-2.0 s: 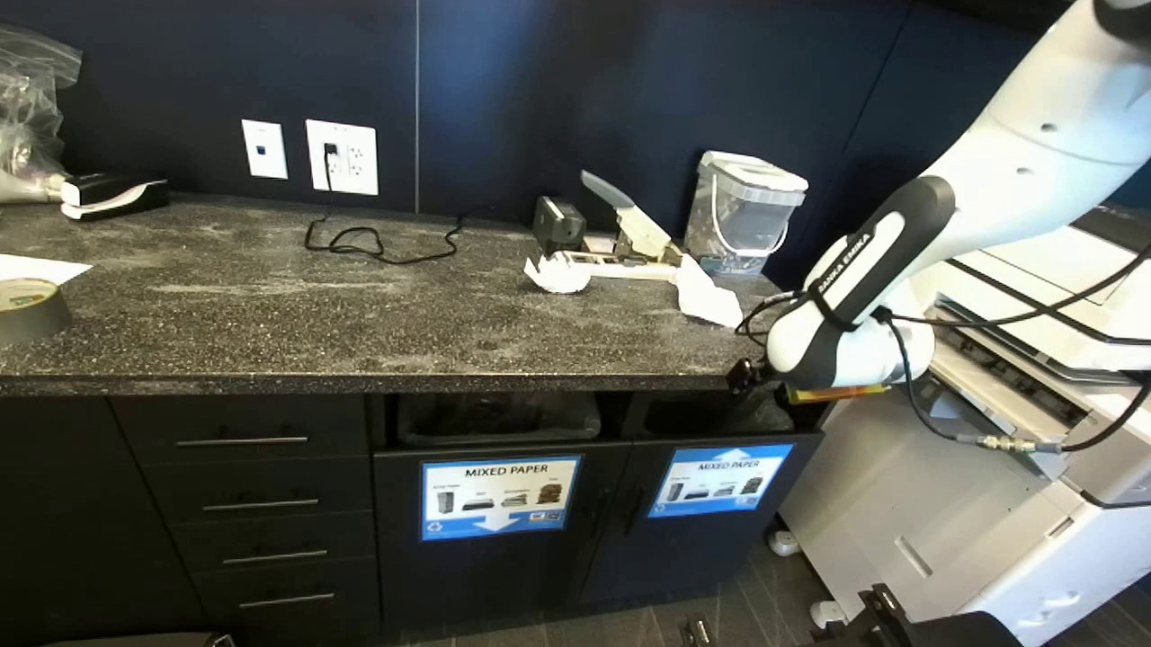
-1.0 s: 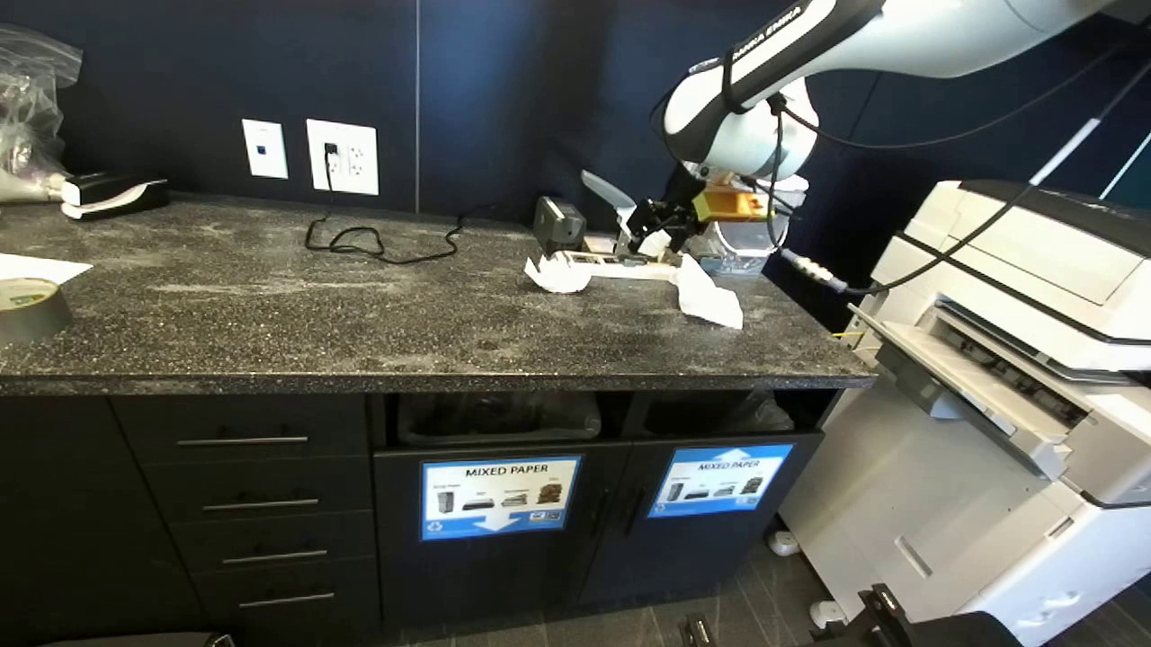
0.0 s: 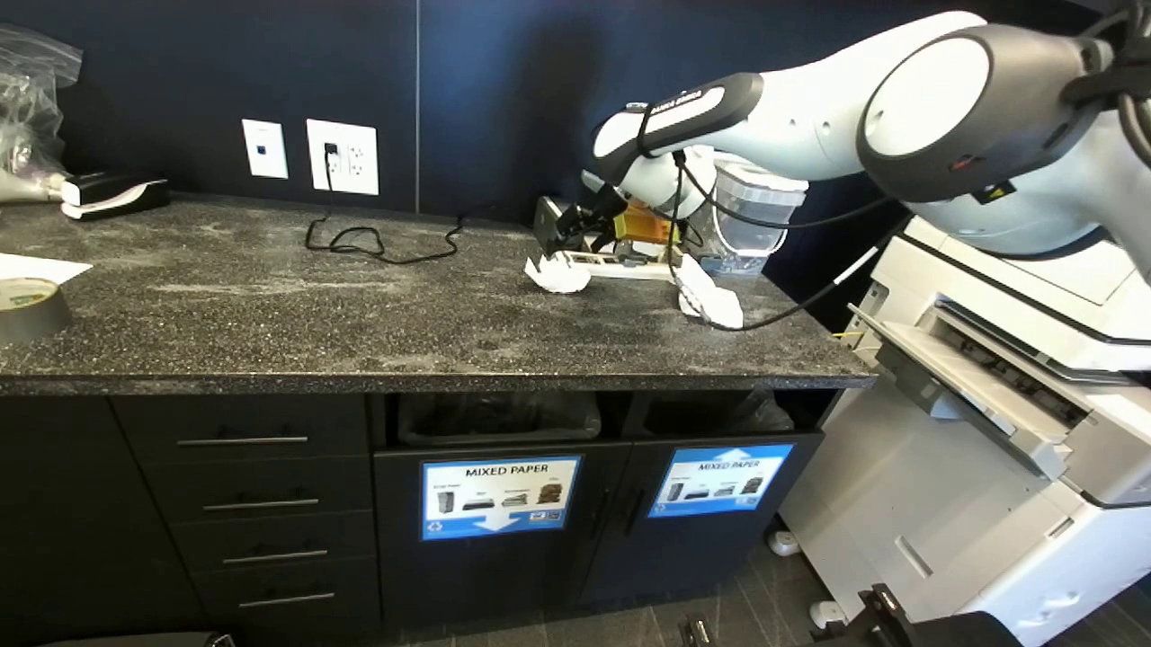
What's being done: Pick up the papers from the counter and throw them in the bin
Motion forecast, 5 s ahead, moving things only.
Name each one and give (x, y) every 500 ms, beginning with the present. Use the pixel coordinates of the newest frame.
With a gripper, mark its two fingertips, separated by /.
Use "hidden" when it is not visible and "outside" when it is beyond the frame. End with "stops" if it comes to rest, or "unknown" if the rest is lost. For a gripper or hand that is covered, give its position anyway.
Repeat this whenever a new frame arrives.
crumpled white paper: (558, 273) (558, 273) (558, 273) (555, 274) (553, 274) (555, 272) (558, 270) (572, 275) (586, 280) (610, 294) (627, 303)
gripper: (593, 249)/(559, 246) (577, 249)/(548, 255) (573, 248)/(550, 262) (568, 253)/(551, 273) (569, 261)/(555, 285) (574, 269)/(564, 291) (571, 276)/(568, 284) (581, 280)/(580, 285) (602, 288)/(600, 293) (626, 301)/(623, 305) (643, 313)/(639, 316)

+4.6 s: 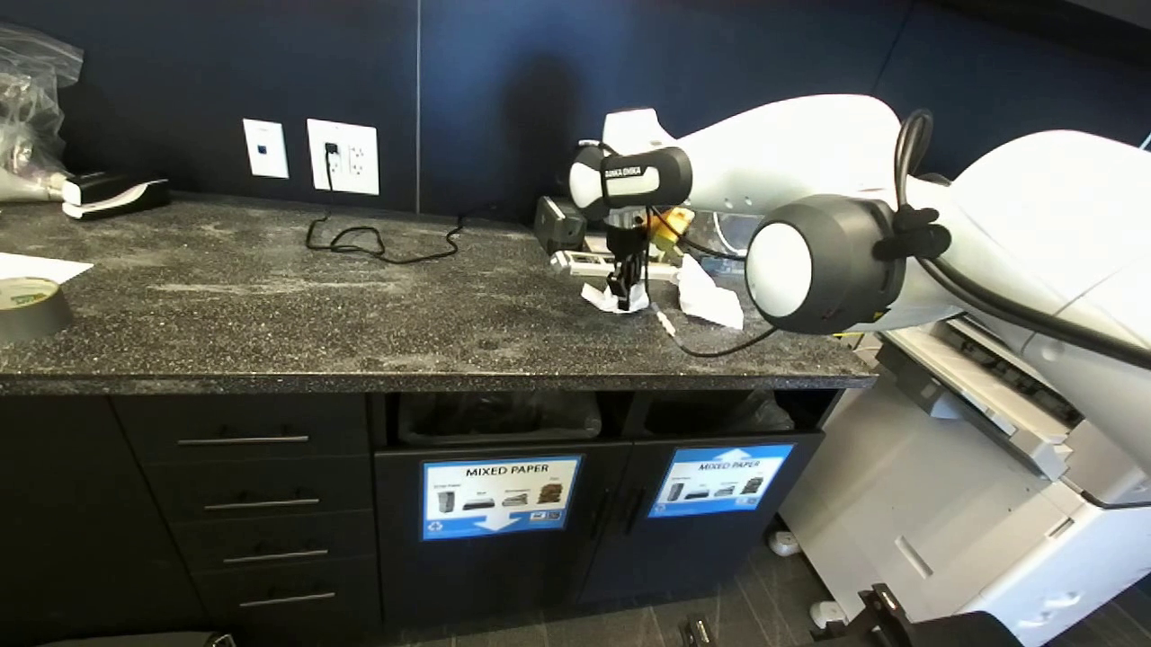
crumpled white paper: (615, 297) (631, 305) (646, 313) (662, 323) (679, 335) (692, 348) (700, 369) (709, 390) (712, 405) (707, 411) (702, 416)
gripper: (630, 304)/(628, 308) (647, 315)/(642, 317) (662, 323)/(656, 324) (671, 332)/(665, 332) (691, 348)/(684, 348) (700, 359)/(693, 358) (715, 381)/(707, 380) (720, 409)/(712, 408) (709, 425)/(702, 424) (700, 438)/(693, 438) (698, 434)/(691, 434)

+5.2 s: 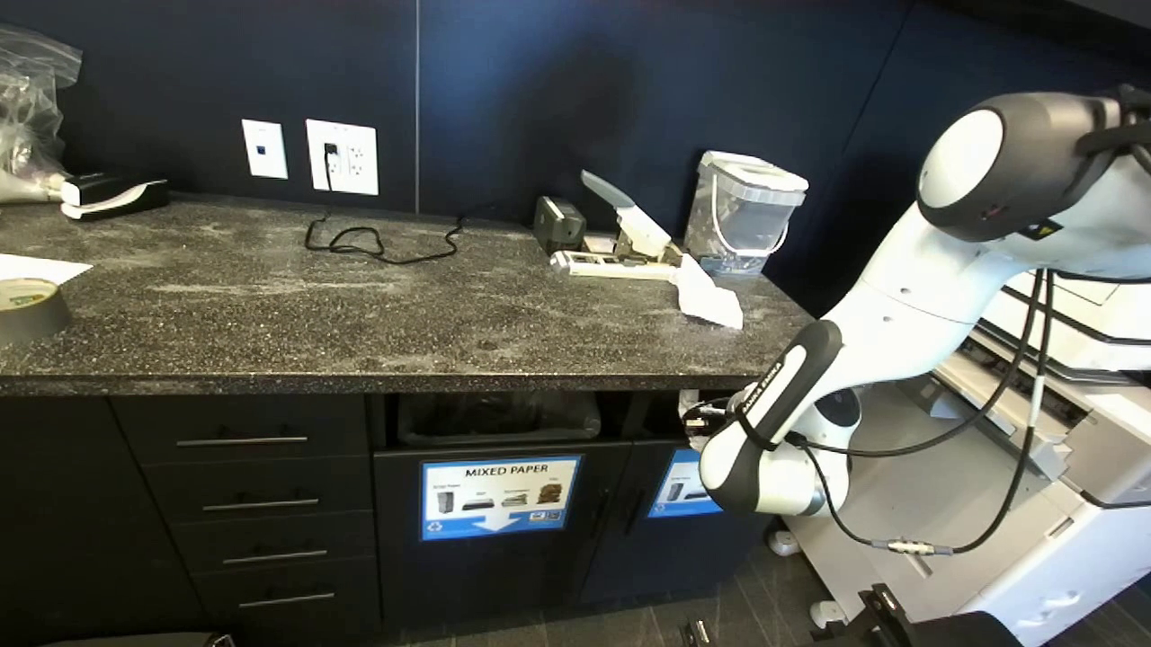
gripper: (695, 431)/(689, 431) (691, 424)/(684, 423) (690, 417)/(684, 415) (685, 414)/(679, 413) (686, 416)/(669, 412) (697, 418)/(661, 409) (705, 414)/(667, 406) (713, 416)/(673, 409) (735, 433)/(691, 429) (771, 381)/(726, 381) (779, 306)/(734, 305)

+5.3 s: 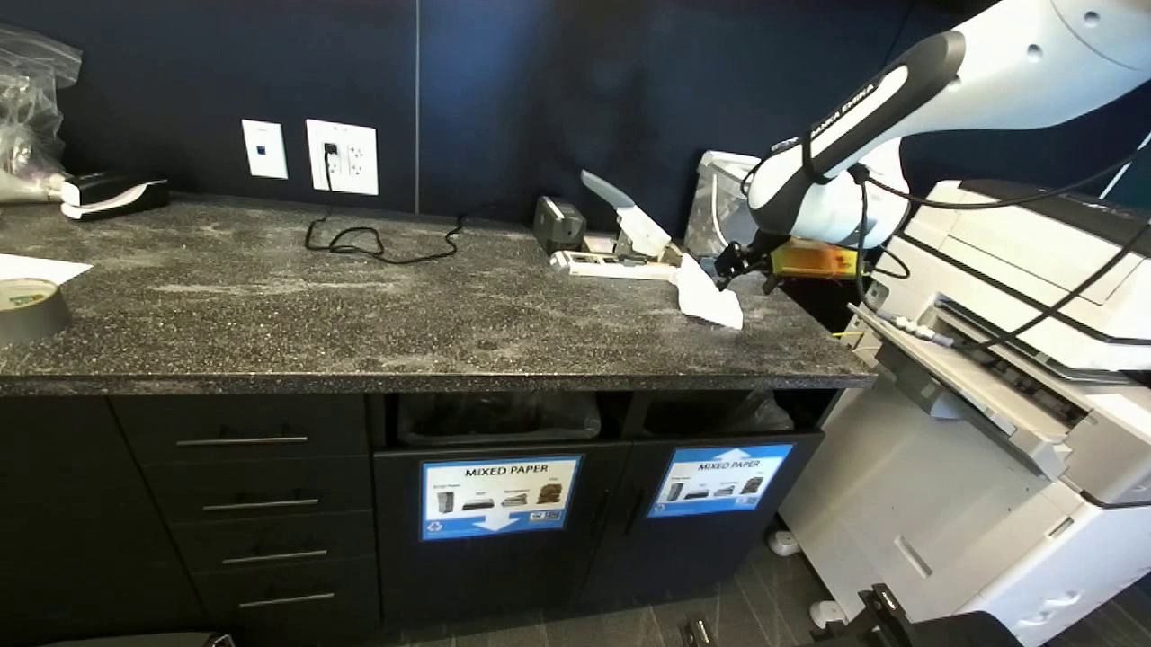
gripper: (764, 289)/(721, 288) (741, 288)/(702, 287) (729, 288)/(693, 288) (720, 292)/(686, 294) (715, 291)/(681, 294) (709, 297)/(675, 300) (707, 298)/(675, 301) (695, 298)/(682, 300) (691, 303)/(689, 303) (694, 308)/(693, 309) (701, 319)/(699, 320)

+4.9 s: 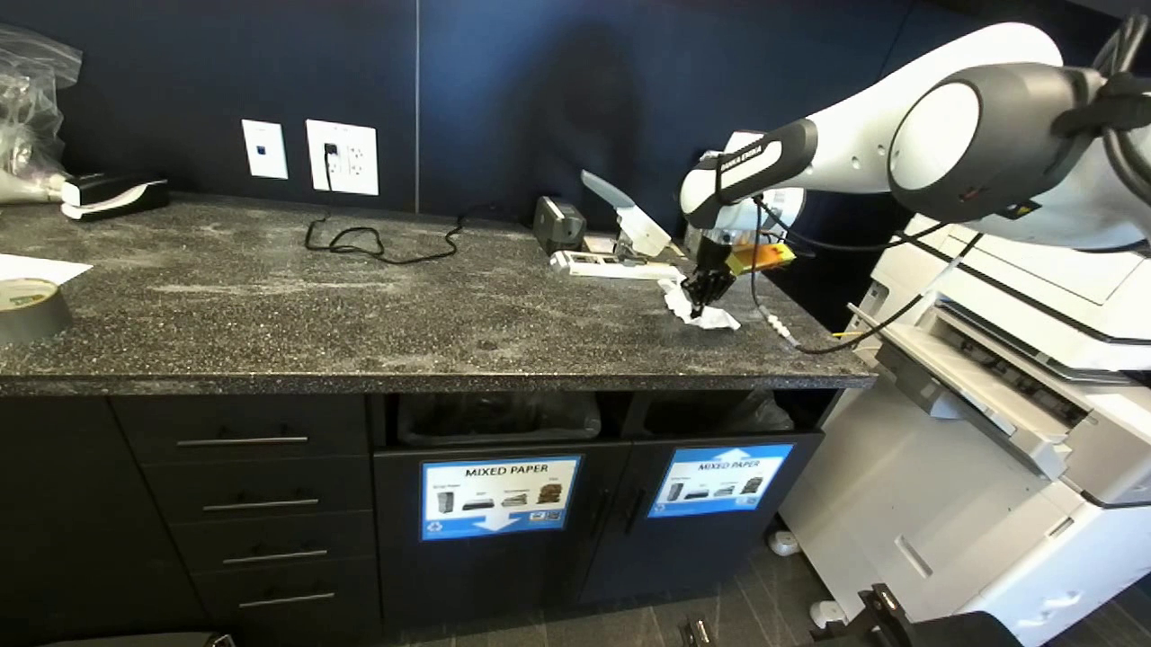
creased white paper sheet: (698, 307) (707, 326) (717, 345) (735, 393) (735, 439) (724, 453) (714, 437) (706, 425) (702, 417) (696, 414) hidden
gripper: (700, 317)/(698, 318) (708, 334)/(706, 335) (718, 357)/(717, 357) (732, 400)/(730, 401) (737, 461)/(735, 461) (715, 461)/(713, 461) (705, 443)/(703, 443) (694, 421)/(692, 421) (690, 410)/(688, 410) (685, 406)/(683, 406) (693, 407)/(674, 406)

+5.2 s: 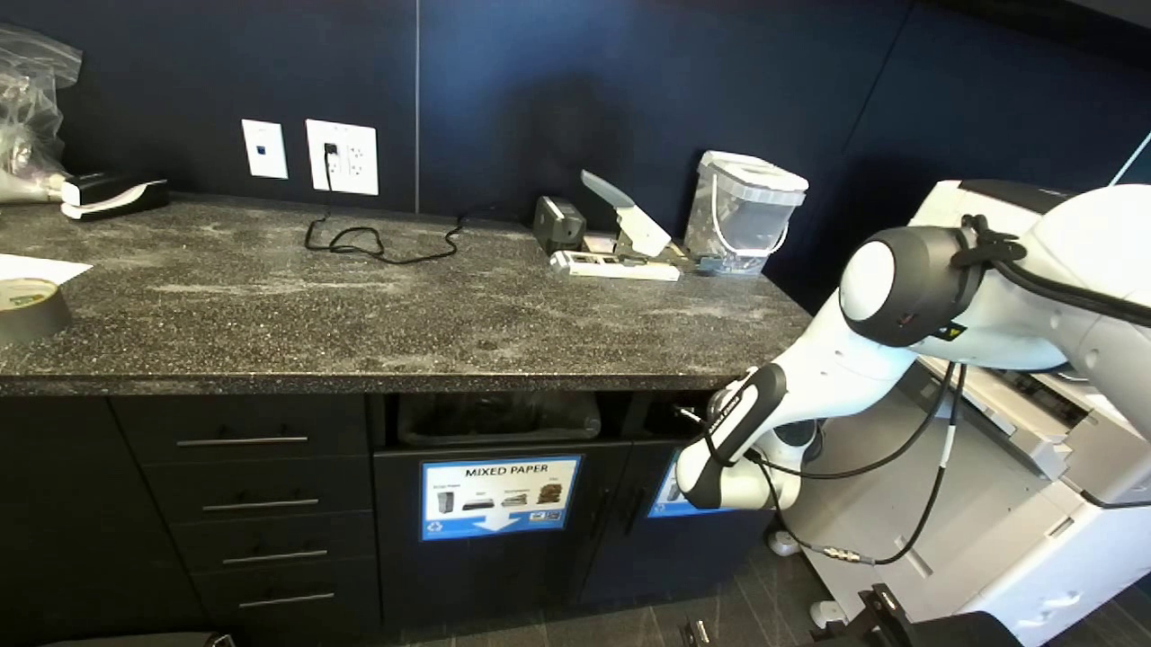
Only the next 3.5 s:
gripper: (700, 407)/(672, 407) (713, 411)/(675, 411) (733, 429)/(693, 433) (743, 406)/(703, 412) (785, 373)/(741, 380) (828, 347)/(775, 352) (871, 329)/(814, 333) (868, 345)/(810, 349)

